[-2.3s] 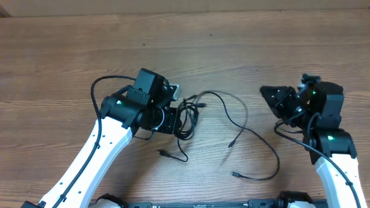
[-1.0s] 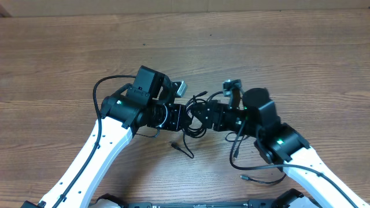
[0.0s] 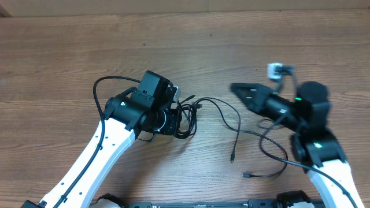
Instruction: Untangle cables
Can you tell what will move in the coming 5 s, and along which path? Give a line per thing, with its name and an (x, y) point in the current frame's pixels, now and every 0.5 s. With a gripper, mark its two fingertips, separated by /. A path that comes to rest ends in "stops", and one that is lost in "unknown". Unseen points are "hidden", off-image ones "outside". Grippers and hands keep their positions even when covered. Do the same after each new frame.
black cable with silver plug: (228, 131) (230, 131) (236, 135) (235, 135) (233, 131) (236, 130) stops
black USB cable: (198, 119) (202, 119) (213, 122) (211, 124) (209, 120) (210, 119) (210, 116) (207, 116) (208, 117) (211, 119) (211, 119)
black USB cable: (188, 119) (193, 119) (206, 122) (204, 124) (201, 121) (202, 119) (202, 116) (198, 116) (199, 117) (203, 120) (204, 120)
robot's left gripper: (177, 125)/(178, 125) (178, 118)/(178, 118) (200, 126)/(200, 126) (199, 126)/(199, 126) (196, 124)/(197, 124) (196, 124)/(196, 124) (193, 124)/(194, 124) (190, 120)/(191, 120) (192, 120)/(192, 120) (199, 125)/(200, 125) (201, 124)/(201, 124)
robot's right gripper: (235, 87)/(235, 87) (237, 105)/(241, 109) (211, 114)/(215, 114) (198, 107)/(202, 108) (194, 105)/(194, 105) (200, 106)/(200, 106) (223, 84)/(223, 84) (233, 84)/(232, 86) (205, 111)/(208, 112) (199, 110)/(201, 111) (198, 110)/(199, 110)

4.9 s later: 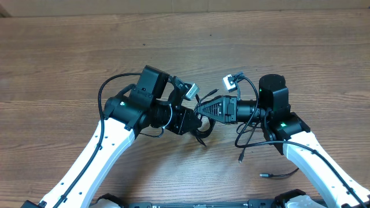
black cable with silver plug: (237, 129) (236, 127) (234, 123) (237, 119) (238, 118) (232, 110) (240, 113) (248, 116) (252, 120) stops
black USB cable: (212, 119) (210, 117) (208, 111) (211, 107) (207, 106) (197, 102) (203, 104) (209, 110) (211, 116) (211, 119) (211, 122)
black USB cable: (204, 120) (202, 118) (200, 112) (203, 106) (199, 105) (188, 101) (195, 105) (202, 110) (206, 117) (207, 120) (209, 124)
robot's left gripper: (201, 124)/(201, 124) (199, 122)/(199, 122) (195, 118)/(195, 118) (195, 112)/(195, 112) (192, 111)/(192, 111) (178, 106)/(178, 106) (190, 114)/(190, 114) (196, 119)/(196, 119) (197, 122)/(197, 122) (182, 116)/(182, 116) (186, 125)/(186, 125)
robot's right gripper: (199, 110)/(200, 110) (192, 109)/(193, 109) (191, 103)/(191, 103) (215, 92)/(215, 92) (235, 76)/(235, 76) (258, 66)/(258, 66) (218, 99)/(220, 103) (197, 110)/(204, 116) (204, 114)/(204, 114) (218, 108)/(218, 108) (235, 128)/(243, 134)

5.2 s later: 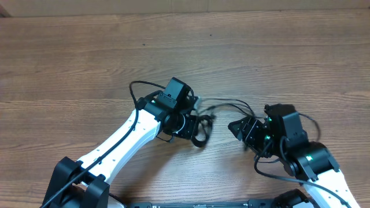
black cable with silver plug: (254, 121) (272, 139) (260, 128) (248, 117) (241, 113) (237, 112) (237, 112) (246, 110) (249, 107) (251, 105) (254, 103)
black USB cable: (212, 124) (232, 142) (222, 131) (212, 119) (204, 114) (198, 114) (200, 116) (209, 122) (207, 120) (205, 118) (204, 117)
black USB cable: (209, 125) (230, 143) (220, 131) (210, 119) (202, 114) (195, 114) (198, 116) (208, 124) (206, 122) (203, 120) (201, 118)
robot's left gripper: (196, 133)/(196, 133) (215, 144)/(215, 144) (220, 146)/(220, 146) (185, 111)/(185, 110) (178, 110)/(178, 110) (170, 115)/(170, 115) (175, 116)/(175, 116) (185, 122)/(185, 122) (177, 118)/(177, 118) (177, 119)/(177, 119) (182, 121)/(182, 121)
robot's right gripper: (231, 127)/(243, 137) (227, 121)/(247, 136) (227, 128)/(247, 144) (232, 138)/(233, 138) (225, 133)/(243, 146) (222, 125)/(243, 142) (232, 117)/(252, 136) (231, 103)/(250, 121) (217, 115)/(235, 132) (206, 125)/(218, 135) (200, 125)/(207, 133)

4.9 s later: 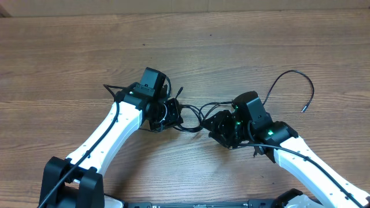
black USB cable: (203, 117) (205, 117) (204, 118) (201, 118) (197, 118) (195, 120) (195, 120) (195, 119) (193, 112) (195, 111) (197, 117)
black USB cable: (201, 118) (203, 119) (202, 119) (199, 120) (196, 120) (194, 121) (194, 121) (194, 120) (192, 113) (194, 112) (196, 118)
robot's left gripper: (181, 121)/(181, 121) (187, 121)/(187, 121) (185, 121)/(186, 121) (179, 120)/(179, 120) (160, 119)/(185, 114) (158, 131)/(183, 118) (177, 118)/(196, 102) (191, 114)/(191, 113) (185, 95)/(185, 95) (198, 104)/(198, 104) (199, 124)/(199, 124)
robot's right gripper: (202, 125)/(209, 133) (194, 129)/(198, 134) (196, 133)/(196, 133) (202, 125)/(202, 125) (206, 133)/(206, 133) (214, 136)/(228, 141) (226, 133)/(246, 147) (228, 135)/(249, 150) (224, 130)/(246, 146) (219, 124)/(238, 141) (218, 125)/(237, 142)

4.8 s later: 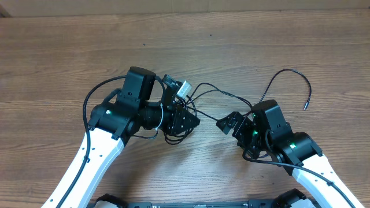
black cable with silver plug: (254, 106) (245, 114) (236, 121) (231, 128) (241, 128) (296, 108) (342, 88) (355, 86) (361, 90) (365, 92) (365, 90)
robot's left gripper: (198, 122)/(198, 122) (201, 126)/(201, 126) (190, 121)/(190, 121) (164, 120)/(190, 119) (197, 128)/(218, 128) (183, 131)/(204, 128) (180, 133)/(205, 130) (180, 132)/(205, 129) (180, 130)/(206, 127) (181, 128)/(206, 126) (182, 125)/(207, 123)
robot's right gripper: (219, 124)/(238, 141) (213, 114)/(228, 134) (215, 130)/(215, 130) (239, 127)/(239, 127) (253, 114)/(253, 114) (360, 77)/(360, 77) outside outside outside outside outside

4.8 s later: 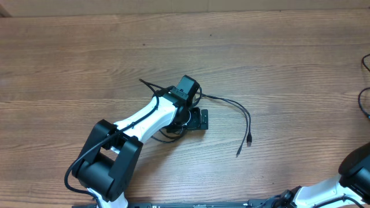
black USB cable: (198, 117) (198, 117) (199, 115) (202, 112) (201, 110) (200, 110) (207, 112) (222, 117) (248, 125) (252, 121) (252, 120)
black USB cable: (200, 117) (200, 117) (202, 115) (204, 113) (203, 111) (202, 110) (206, 114) (214, 126) (220, 169) stops
robot's left gripper: (181, 128)/(206, 126) (188, 127)/(200, 126) (187, 108)/(193, 109) (178, 116)/(187, 117) (126, 133)/(159, 124) (115, 139)/(147, 124) (130, 122)/(159, 107) (164, 113)/(185, 104) (177, 127)/(198, 119) (187, 131)/(211, 126) (195, 153)/(221, 147)
robot's right gripper: outside outside (333, 70)/(357, 98) (261, 100)/(284, 114) (202, 123)/(222, 117) (191, 127)/(201, 122) (199, 113)/(199, 113) (248, 102)/(248, 102) (286, 97)/(286, 97) (301, 89)/(301, 89) (301, 89)/(301, 89)

